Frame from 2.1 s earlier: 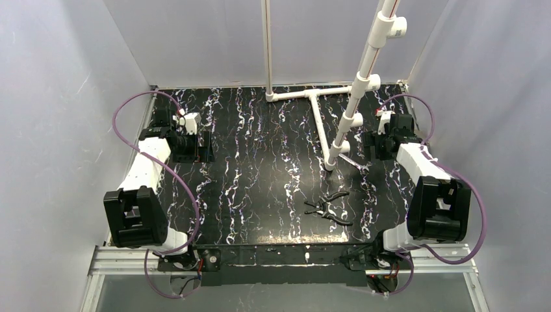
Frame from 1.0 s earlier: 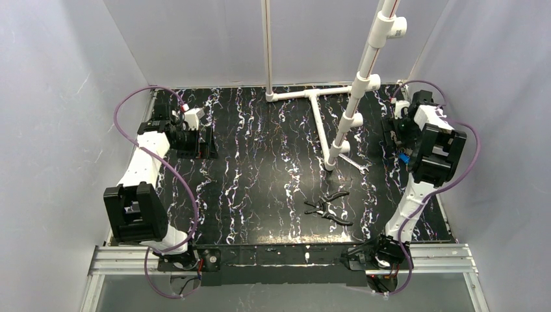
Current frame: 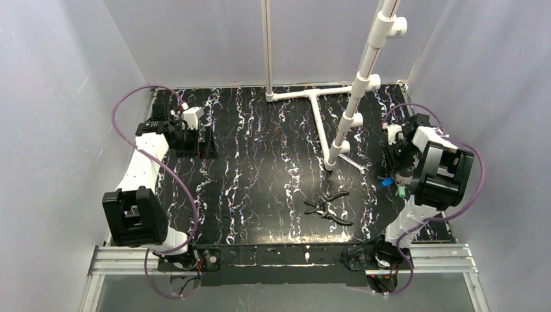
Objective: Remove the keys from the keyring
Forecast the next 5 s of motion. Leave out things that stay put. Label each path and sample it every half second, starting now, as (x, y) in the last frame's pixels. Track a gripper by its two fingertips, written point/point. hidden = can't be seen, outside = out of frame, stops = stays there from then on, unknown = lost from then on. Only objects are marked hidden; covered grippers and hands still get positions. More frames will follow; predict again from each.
large flat metal keyring with tagged keys: (405, 173) (401, 190) (381, 201) (342, 205) (305, 198) (279, 185) (270, 175) (264, 171) (262, 173) (260, 173) (256, 176)
left gripper: (216, 157)/(216, 153) (216, 157)/(216, 153) (218, 156)/(218, 152) (220, 157)/(220, 153) (226, 160)/(226, 157) (232, 160)/(232, 156) (233, 159)/(233, 156) (240, 166)/(240, 163) (248, 172)/(248, 169) (246, 172)/(246, 168) (243, 174)/(243, 170)
right gripper: (392, 173)/(388, 170) (386, 190)/(383, 188) (374, 210)/(370, 207) (346, 215)/(342, 213) (316, 210)/(312, 208) (284, 199)/(281, 196) (280, 185)/(276, 185) (276, 177)/(273, 177) (272, 179)/(269, 178) (268, 173)/(264, 173) (264, 175)/(262, 167)

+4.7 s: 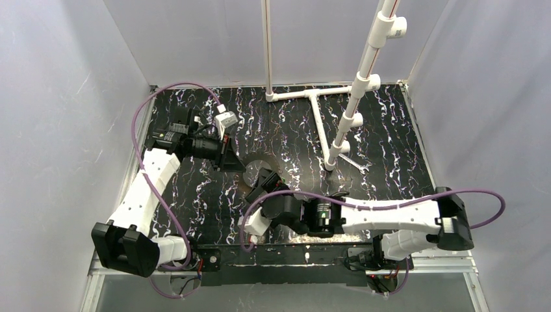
large flat metal keyring with tagged keys: (259, 173) (255, 178) (251, 182) (251, 180) (253, 165) (255, 142) stops
left gripper: (245, 172)/(245, 168) (241, 175)/(241, 172) (237, 178)/(237, 175) (238, 176)/(238, 173) (231, 163)/(231, 159) (221, 148)/(221, 144) (227, 161)/(227, 157) (234, 162)/(232, 154) (239, 163)/(232, 150) stops
right gripper: (266, 170)/(262, 169) (263, 178)/(262, 166) (261, 185)/(262, 165) (256, 186)/(257, 177) (255, 173)/(256, 169) (257, 150)/(257, 146) (255, 146)/(256, 143) stops

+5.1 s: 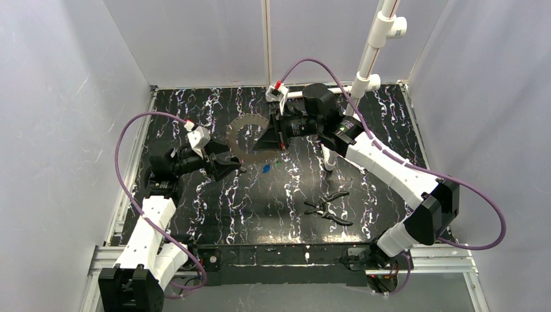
large flat metal keyring with tagged keys: (251, 140) (250, 138) (254, 133) (253, 132) (253, 130) (251, 125) (249, 120) (248, 116) (248, 116) (250, 116) (255, 129)
left gripper: (241, 165)/(232, 149) (237, 158)/(234, 154) (238, 159)/(237, 154) (238, 160)/(235, 153) (238, 156)/(230, 144) (238, 151)/(226, 136) (233, 141)/(224, 129) (233, 137)/(222, 124) (232, 136)/(222, 123) (233, 137)/(228, 130) (234, 143)/(232, 140)
right gripper: (252, 149)/(253, 146) (252, 147)/(253, 144) (255, 143)/(256, 139) (255, 142)/(256, 139) (253, 139)/(254, 136) (251, 134)/(252, 131) (249, 129)/(250, 126) (248, 125)/(249, 121) (247, 125)/(248, 121) (249, 124)/(250, 121) (255, 137)/(256, 133)

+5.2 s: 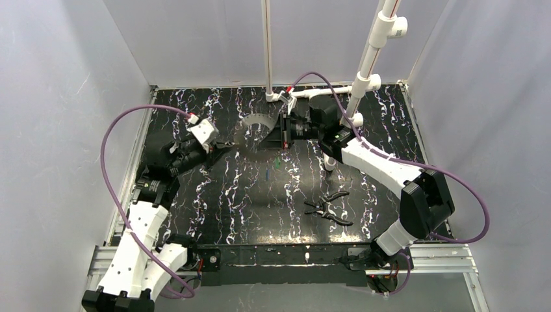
large flat metal keyring with tagged keys: (257, 138) (256, 171) (231, 194) (239, 203) (242, 206) (245, 203) (247, 210) (242, 207) stops
left gripper: (235, 147)/(233, 144) (233, 169)/(232, 166) (238, 183)/(238, 180) (240, 191)/(241, 187) (241, 195)/(242, 191) (240, 196)/(241, 193) (236, 204)/(236, 200) (234, 200)/(234, 196) (236, 195)/(236, 192) stops
right gripper: (259, 146)/(260, 142) (267, 173)/(267, 170) (275, 187)/(275, 181) (280, 189)/(280, 178) (265, 196)/(264, 184) (254, 191)/(252, 179) (252, 194)/(251, 182) (251, 199)/(251, 188) (247, 198)/(247, 188) (243, 198)/(243, 189) (242, 200)/(240, 190)

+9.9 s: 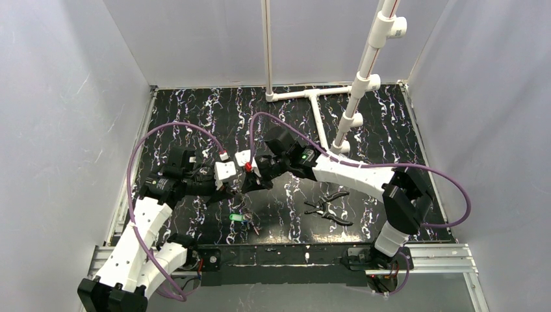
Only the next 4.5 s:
large flat metal keyring with tagged keys: (244, 205) (242, 205) (242, 201) (241, 195) (238, 198) (236, 194) (230, 188) stops
left gripper: (236, 196)/(236, 192) (236, 193)/(236, 190) (235, 187)/(235, 184) (234, 178)/(233, 175) (235, 179)/(234, 176) (232, 179)/(231, 176) (226, 175)/(226, 171) (222, 181)/(224, 177) (225, 182)/(227, 178) (227, 183)/(229, 179)
right gripper: (242, 193)/(242, 190) (241, 193)/(241, 189) (246, 191)/(245, 183) (254, 187)/(254, 173) (259, 188)/(257, 175) (259, 171)/(258, 158) (260, 167)/(261, 152) (261, 163)/(263, 149) (252, 173)/(253, 161) (241, 184)/(240, 174)

